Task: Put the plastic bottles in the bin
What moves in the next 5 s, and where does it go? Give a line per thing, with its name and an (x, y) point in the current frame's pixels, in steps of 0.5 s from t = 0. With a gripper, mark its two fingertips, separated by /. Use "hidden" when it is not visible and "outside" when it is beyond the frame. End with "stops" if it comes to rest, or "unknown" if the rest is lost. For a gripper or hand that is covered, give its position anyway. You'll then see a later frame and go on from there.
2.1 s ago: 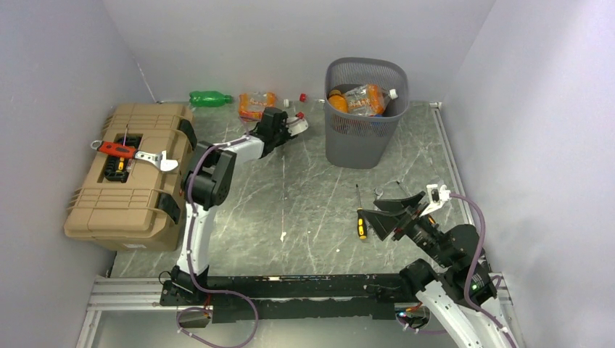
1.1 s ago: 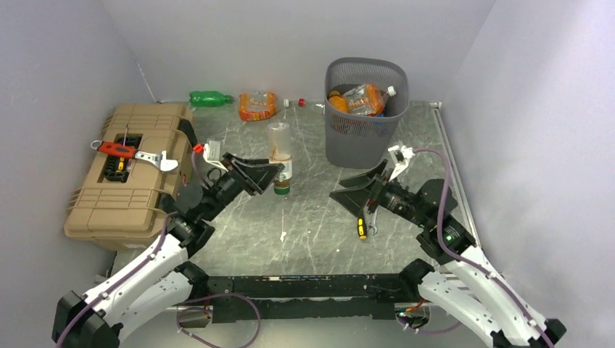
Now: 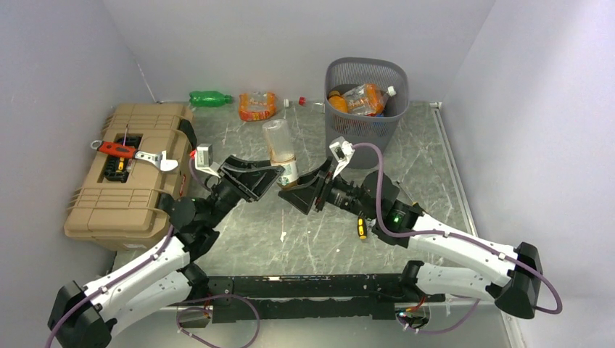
clear bottle with green cap: (283, 156) (284, 160) (290, 166) (286, 175) (288, 182) (292, 185) (295, 184) (305, 179) (314, 183) (322, 171) (373, 88)
robot's left gripper: (282, 161)/(282, 166) (258, 156)/(267, 173) (259, 144)/(277, 183) (264, 147)/(267, 181) (280, 153)/(274, 180) (288, 159)/(284, 175) (288, 161)/(287, 178) (308, 181)/(313, 200) (320, 195)/(323, 212) (313, 181)/(321, 213) (240, 157)/(270, 175)
robot's right gripper: (280, 191)/(288, 181) (299, 196)/(306, 188) (312, 195)/(321, 185) (303, 204)/(312, 195) (296, 203)/(305, 193) (302, 205)/(312, 193) (314, 197)/(334, 170) (325, 187)/(344, 160) (309, 171)/(321, 151) (310, 160)/(319, 150) (397, 46)/(414, 48)

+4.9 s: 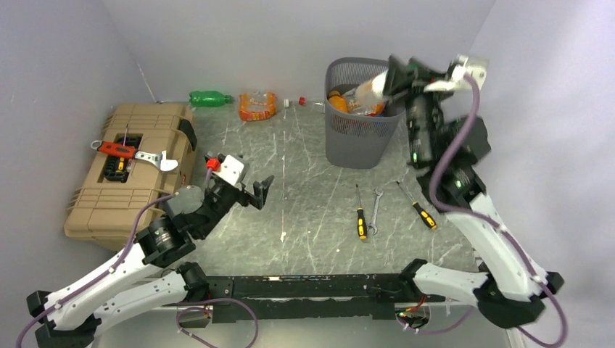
clear bottle with green cap: (374, 88) (368, 85) (358, 82) (354, 87) (356, 96) (353, 100) stops
robot's left gripper: (244, 157)/(274, 176) (231, 166)/(261, 182) (232, 168)/(261, 185) (233, 169)/(262, 185) (234, 169)/(263, 185) (235, 170)/(265, 186) (240, 147)/(269, 149) (262, 137)/(279, 123) (260, 125)/(267, 106) (258, 116)/(261, 102) (261, 114)/(263, 107)
robot's right gripper: (390, 55)/(408, 57) (384, 53)/(394, 59) (371, 52)/(381, 57) (362, 58)/(378, 66) (375, 42)/(399, 55) (382, 93)/(406, 93) (344, 187)/(359, 181) (342, 207)/(355, 199) (340, 213)/(354, 205) stops

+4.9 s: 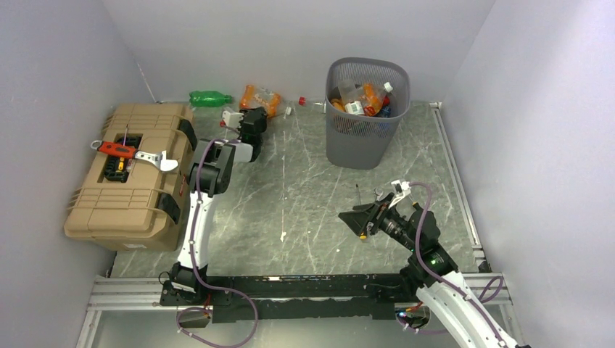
large orange-labelled bottle: (262, 102) (268, 59) (245, 73) (265, 125) (273, 148) (272, 149) (295, 122) (359, 63) (392, 50) (382, 55) (381, 67)
robot's left gripper: (260, 114)/(262, 108) (264, 73)/(267, 67) (234, 83)/(241, 84) (254, 145)/(260, 152) (261, 149)/(264, 154) (262, 151)/(265, 155) (252, 148)/(262, 163) (214, 150)/(240, 155) (201, 167)/(231, 169) stops
robot's right gripper: (340, 213)/(353, 207) (345, 206)/(359, 198) (345, 186)/(358, 172) (293, 199)/(301, 175) (284, 191)/(297, 168) (277, 192)/(281, 182) (283, 187)/(287, 180) (374, 78)/(387, 77) (376, 84)/(384, 87) (363, 90)/(370, 94) (360, 94)/(376, 103)

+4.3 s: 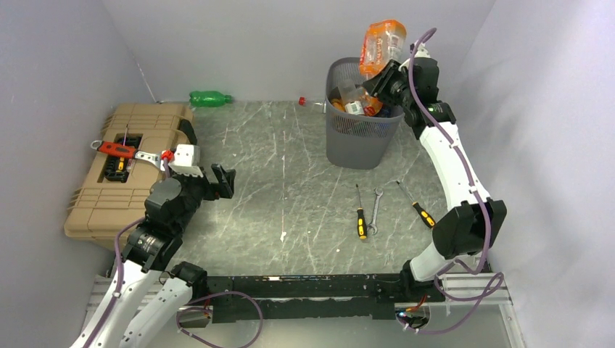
large orange-labelled bottle: (382, 52) (381, 63) (380, 74) (378, 85) (378, 91) stops
robot's left gripper: (204, 167)/(234, 170) (204, 168)/(234, 171) (204, 168)/(234, 171) (237, 156)/(263, 156) (268, 136)/(285, 122) (289, 119)/(298, 106) (293, 111)/(300, 98) (303, 107)/(309, 93) (303, 106)/(306, 91) (304, 105)/(307, 92) (307, 105)/(310, 94)
robot's right gripper: (365, 85)/(373, 88) (360, 94)/(374, 102) (365, 89)/(381, 96) (346, 123)/(365, 118) (351, 188)/(365, 179) (351, 211)/(363, 205) (355, 210)/(367, 207) stops

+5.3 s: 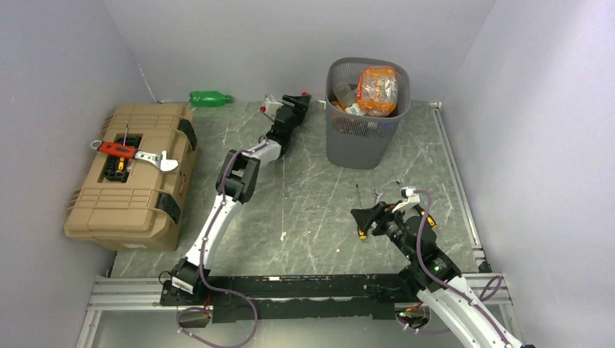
green plastic bottle: (210, 99) (210, 99) (210, 99) (210, 99) (210, 99) (210, 99) (210, 99) (209, 99) (209, 98) (225, 106) (258, 103)
robot's left gripper: (304, 108)/(309, 97) (266, 108)/(283, 98) (247, 91)/(266, 100) (247, 103)/(260, 117) (238, 119)/(258, 108) (234, 116)/(240, 98) (227, 111)/(228, 93) (222, 105)/(222, 93) (223, 105)/(223, 98) (241, 116)/(243, 109) (271, 116)/(274, 110)

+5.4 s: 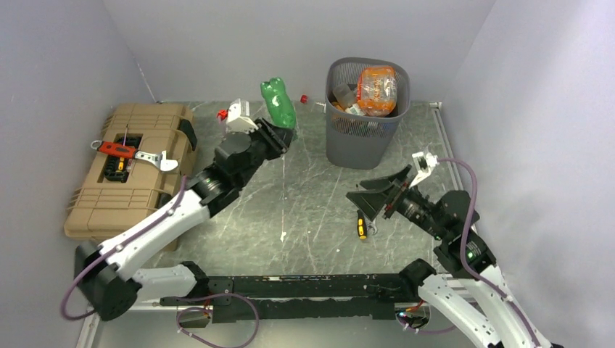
green plastic bottle: (280, 106) (290, 157) (301, 176) (303, 171) (331, 133) (383, 61) (359, 77) (348, 84) (345, 85) stops
robot's left gripper: (285, 132)/(293, 129) (281, 187)/(287, 194) (290, 196)/(293, 203) (289, 198)/(292, 205) (248, 174)/(269, 193) (224, 172)/(254, 184) (228, 178)/(257, 190) (231, 179)/(259, 191) (235, 164)/(265, 172) (229, 174)/(259, 183) (226, 173)/(256, 181)
robot's right gripper: (347, 192)/(360, 181) (323, 167)/(333, 154) (299, 173)/(309, 158) (289, 173)/(294, 166) (326, 122)/(339, 114) (371, 56)/(388, 59) (350, 65)/(362, 70) (344, 69)/(368, 77) (411, 58)/(439, 73) (403, 89)/(419, 97) (401, 102)/(404, 104)

